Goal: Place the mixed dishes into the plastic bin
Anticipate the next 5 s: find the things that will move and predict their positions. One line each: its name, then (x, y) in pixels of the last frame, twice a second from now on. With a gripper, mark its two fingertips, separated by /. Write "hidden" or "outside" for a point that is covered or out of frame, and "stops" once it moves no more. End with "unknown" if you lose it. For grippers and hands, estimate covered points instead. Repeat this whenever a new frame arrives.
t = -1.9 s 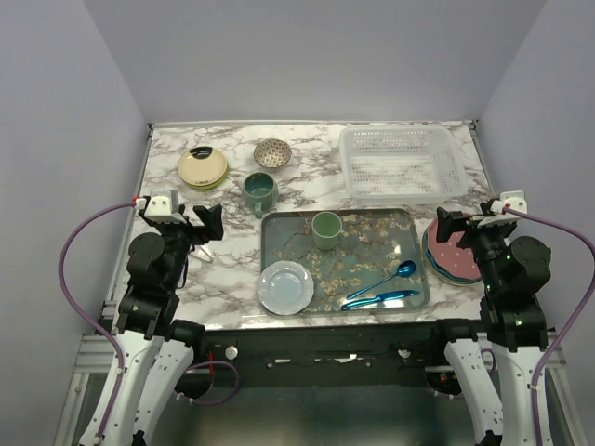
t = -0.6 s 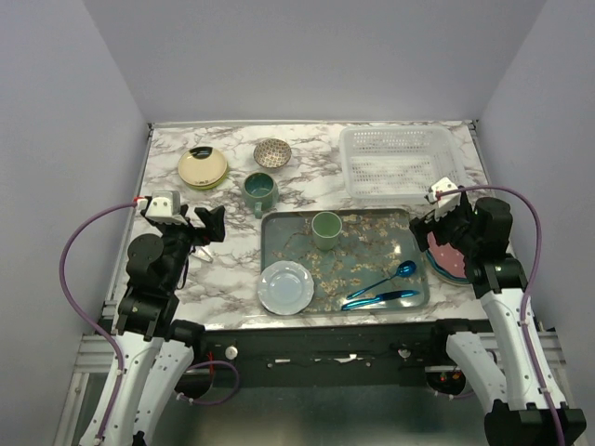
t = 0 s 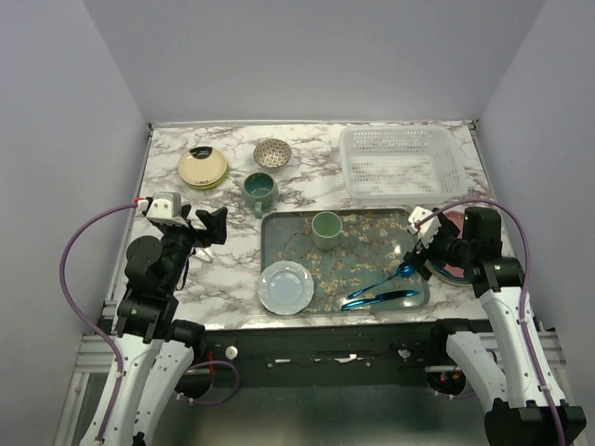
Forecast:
pink polka-dot plate: (460, 245) (460, 245) (460, 245) (460, 245) (461, 245) (462, 243) (458, 241) (453, 241) (448, 237) (437, 240) (433, 233)
robot's left gripper: (192, 204)/(225, 207) (194, 205)/(227, 208) (196, 204)/(229, 208) (196, 204)/(229, 209) (196, 204)/(229, 208) (196, 204)/(229, 209) (204, 203)/(236, 210) (213, 203)/(243, 213) (241, 207)/(263, 211) (312, 226)/(327, 220) (363, 221)/(380, 214)
robot's right gripper: (407, 259)/(425, 231) (408, 267)/(424, 237) (417, 276)/(434, 249) (425, 263)/(440, 249) (428, 255)/(436, 248) (431, 252)/(432, 252) (437, 255)/(437, 254) (440, 258)/(441, 257) (438, 259)/(438, 258) (429, 266)/(430, 265) (427, 260)/(428, 259)

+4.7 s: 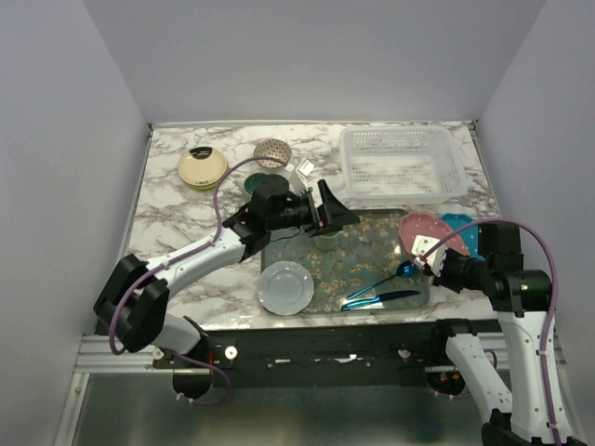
pink polka-dot plate: (434, 241) (432, 227) (429, 214) (427, 212) (407, 218) (393, 220) (388, 214) (384, 209) (384, 203) (384, 189) (391, 159)
robot's left gripper: (343, 226)/(359, 218) (371, 216)/(389, 208) (384, 216)/(405, 210) (397, 214)/(405, 212) (388, 210)/(391, 209) (365, 220)/(368, 219) (359, 208)/(362, 207) (356, 206)/(359, 204) (356, 202)/(359, 200) (340, 188)/(354, 180) (263, 173)/(289, 170)
robot's right gripper: (426, 269)/(426, 268) (428, 251)/(428, 250) (428, 248)/(428, 247) (426, 247)/(426, 246) (413, 251)/(414, 245) (394, 230)/(414, 205) (415, 202)/(433, 205) (412, 202)/(421, 206) (413, 204)/(415, 205) (411, 195)/(411, 195) (418, 161)/(418, 161)

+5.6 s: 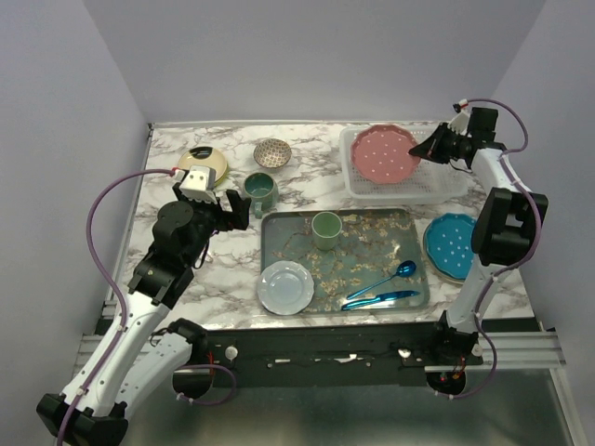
pink polka-dot plate: (386, 154) (381, 164) (378, 169) (376, 173) stops
robot's right gripper: (412, 153)/(412, 153) (405, 162)/(406, 162) (400, 166)/(402, 166) (394, 161)/(406, 165) (395, 152)/(413, 154) (398, 166)/(417, 156) (401, 200)/(420, 180) (406, 228)/(429, 206) (417, 249)/(443, 230) (423, 255)/(441, 244) (425, 259)/(435, 252)

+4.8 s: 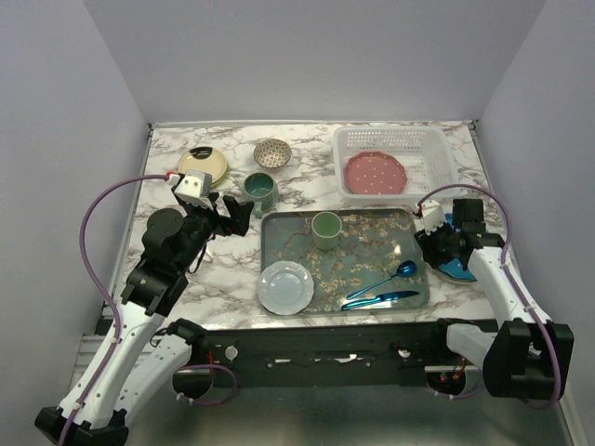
blue polka-dot plate: (459, 247) (459, 246) (459, 246) (461, 245) (457, 245) (452, 244) (444, 244) (436, 243) (436, 245) (437, 249) (438, 253)
robot's left gripper: (219, 193)/(252, 201) (219, 193)/(252, 200) (220, 193)/(252, 200) (220, 193)/(252, 200) (222, 193)/(254, 201) (282, 203)/(300, 205) (355, 218)/(372, 206) (388, 234)/(409, 217) (405, 245)/(427, 228) (413, 239)/(427, 228) (421, 237)/(430, 230)
robot's right gripper: (425, 258)/(437, 249) (426, 259)/(434, 254) (428, 257)/(433, 254) (431, 254)/(431, 254) (432, 255)/(432, 255) (434, 249)/(434, 249) (432, 250)/(432, 250) (429, 249)/(429, 249) (426, 250)/(426, 250) (425, 250)/(425, 250) (421, 246)/(421, 246)

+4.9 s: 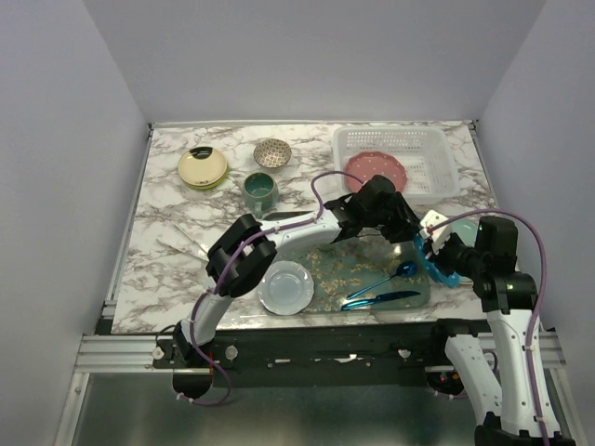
blue polka-dot plate: (437, 253) (442, 254) (448, 254) (441, 246) (433, 238) (428, 232) (425, 224) (408, 208) (398, 195) (396, 182) (395, 170)
robot's left gripper: (419, 237)/(428, 229) (426, 246)/(436, 239) (422, 251)/(428, 247) (414, 244)/(419, 241) (402, 234)/(406, 231) (400, 230)/(404, 227) (398, 226)/(402, 223) (377, 212)/(380, 209) (365, 198)/(368, 194) (365, 191)/(367, 188) (357, 183)/(362, 175)
robot's right gripper: (423, 248)/(423, 248) (419, 243)/(419, 243) (430, 238)/(431, 238) (435, 241)/(447, 233) (430, 242)/(450, 231) (427, 240)/(448, 229) (437, 220)/(464, 211) (434, 208)/(461, 207) (422, 193)/(437, 201) (415, 189)/(417, 193) (415, 175)/(416, 178)

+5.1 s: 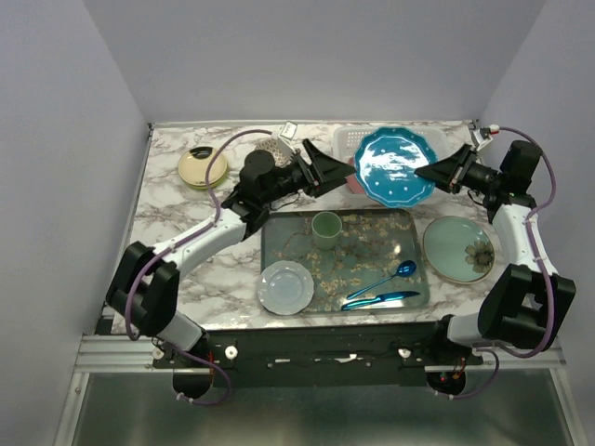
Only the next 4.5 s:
blue polka-dot plate: (395, 167) (399, 151) (392, 150) (380, 159) (380, 166) (379, 168) stops
robot's left gripper: (345, 178)/(354, 167) (273, 166)/(298, 168) (244, 177)/(275, 186) stops
robot's right gripper: (416, 170)/(417, 173) (419, 152)/(420, 155) (409, 150)/(412, 153) (400, 160)/(404, 163) (397, 166)/(401, 169) (389, 162)/(401, 169) (386, 163)/(406, 169) (386, 166)/(408, 170) (394, 159)/(419, 156) (396, 183)/(420, 169)

